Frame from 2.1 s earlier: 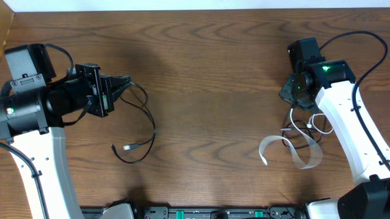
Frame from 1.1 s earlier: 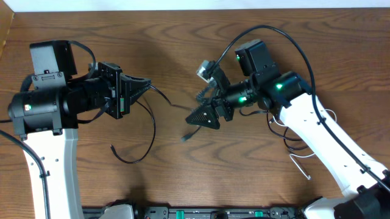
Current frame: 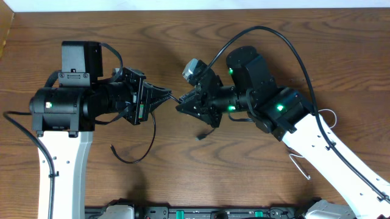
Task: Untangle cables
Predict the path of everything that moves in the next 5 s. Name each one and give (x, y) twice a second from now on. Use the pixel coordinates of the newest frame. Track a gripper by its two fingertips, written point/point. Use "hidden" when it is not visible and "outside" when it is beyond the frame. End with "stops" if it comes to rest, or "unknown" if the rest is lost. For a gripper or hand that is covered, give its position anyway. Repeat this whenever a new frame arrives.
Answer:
long black USB cable: (163, 125) (168, 123) (172, 121) (176, 116) (180, 114) (185, 112) (186, 112) (187, 113) stops
robot's left gripper: (169, 91)/(169, 90) (165, 94)/(166, 86) (157, 105)/(163, 73) (167, 107)/(172, 73) (167, 107)/(172, 74) (168, 104)/(171, 75) (172, 98)/(174, 75) (174, 95)/(175, 79) (177, 96)/(178, 80) stops
robot's right gripper: (178, 107)/(180, 103) (178, 104)/(178, 104) (190, 99)/(190, 99) (190, 90)/(190, 90) (194, 89)/(194, 89) (195, 88)/(195, 88) (195, 89)/(195, 89) (195, 90)/(195, 90) (195, 91)/(195, 91) (195, 91)/(195, 91) (195, 94)/(195, 94)

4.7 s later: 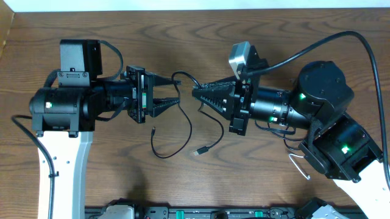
long black USB cable: (188, 115) (189, 116) (190, 117) (194, 117) (180, 110) (150, 95) (148, 62) (155, 36) (165, 15) (120, 24) (96, 34)
robot's left gripper: (178, 95)/(179, 80) (180, 99)/(181, 78) (181, 90)/(181, 87) (178, 89)/(178, 87) (149, 82)/(150, 81) (140, 56)/(140, 54) (116, 16)/(117, 15) outside outside outside (9, 62)/(27, 41)
robot's right gripper: (195, 92)/(195, 92) (195, 95)/(195, 95) (195, 95)/(195, 95) (197, 99)/(197, 99) (227, 97)/(230, 96) (227, 99)/(242, 94) (223, 100)/(240, 95) (218, 103)/(236, 98) (218, 106)/(236, 102) (221, 116)/(240, 112) (221, 116)/(240, 112)

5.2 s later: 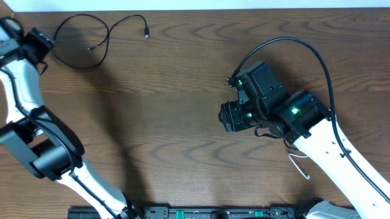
long black USB cable: (93, 39) (93, 39) (88, 38) (84, 37) (75, 38) stops
robot's left gripper: (30, 54)/(45, 37) (82, 47)/(99, 39) (86, 55)/(105, 51) (94, 58)/(104, 56) (49, 73)/(70, 65) (55, 45)/(75, 33) (121, 53)/(142, 45) (185, 73)/(206, 69) (179, 100)/(204, 98) (160, 99)/(186, 95) (149, 99)/(176, 92)
robot's right gripper: (220, 117)/(239, 112) (222, 121)/(242, 116) (223, 124)/(244, 119) (222, 124)/(244, 119) (219, 127)/(242, 122) (217, 127)/(241, 122) (235, 124)/(268, 123) (303, 101)/(335, 118) (283, 111)/(306, 122) (278, 121)/(292, 129) (276, 118)/(283, 122)

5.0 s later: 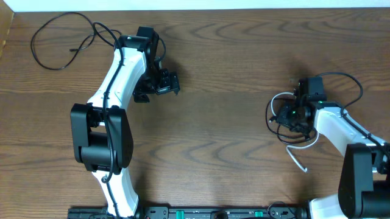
coiled black USB cable: (290, 121) (276, 119) (276, 119) (276, 119) (276, 119) (276, 119) (276, 119) (264, 117) stops
white USB cable: (299, 127) (297, 127) (297, 127) (297, 127) (297, 127) (297, 127) (297, 127) (291, 126) stops
robot's left gripper: (149, 99)/(176, 92) (149, 99)/(176, 92) (152, 101)/(178, 94) (152, 101)/(179, 93) (153, 101)/(179, 94) (153, 101)/(179, 94) (153, 101)/(179, 94) (162, 100)/(186, 93) (171, 99)/(194, 94) stops
robot's right gripper: (276, 118)/(283, 122) (263, 119)/(263, 119) (258, 98)/(266, 99) (259, 122)/(267, 123) (263, 122)/(269, 123) (263, 123)/(269, 123) (266, 125)/(266, 125) (236, 102)/(236, 102) (259, 103)/(272, 106) (269, 111)/(287, 116) (267, 112)/(283, 117)

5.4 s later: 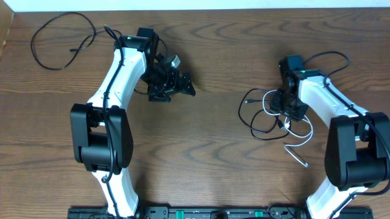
coiled black USB cable: (264, 115) (264, 115) (264, 114) (263, 114) (263, 114) (263, 114) (264, 113) (270, 109) (276, 104) (279, 102) (279, 102)
white USB cable: (289, 124) (290, 121) (302, 111) (323, 106) (316, 106) (309, 107) (306, 106) (318, 101) (329, 96) (361, 109) (374, 116)
robot's right gripper: (278, 110)/(290, 116) (284, 112)/(284, 112) (314, 69)/(314, 69) outside (372, 95)/(383, 107) (302, 100)/(322, 111) (315, 98)/(315, 98) (371, 56)/(371, 56) (387, 45)/(387, 45) outside (356, 70)/(384, 93)

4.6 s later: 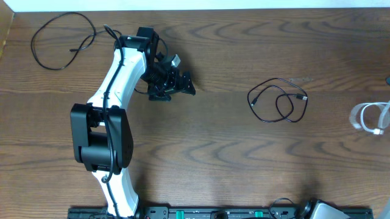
coiled black USB cable: (279, 102) (279, 102) (279, 102) (279, 102) (277, 101) (270, 100) (271, 98) (272, 102) (272, 104) (272, 104) (266, 111)
robot's left gripper: (171, 97)/(194, 93) (171, 97)/(194, 93) (171, 97)/(194, 92) (171, 97)/(194, 92) (171, 97)/(194, 92) (171, 96)/(194, 92) (186, 97)/(204, 91) (186, 86)/(203, 89) (154, 92)/(182, 88) (149, 92)/(177, 87) (149, 92)/(177, 87)
robot's right gripper: outside (336, 70)/(362, 89) (270, 108)/(295, 113) (264, 118)/(287, 126) (277, 117)/(288, 128) (274, 118)/(274, 118) (269, 68)/(269, 68) (283, 74)/(292, 78) (256, 98)/(274, 97) (242, 116)/(253, 112) (242, 116)/(242, 116)

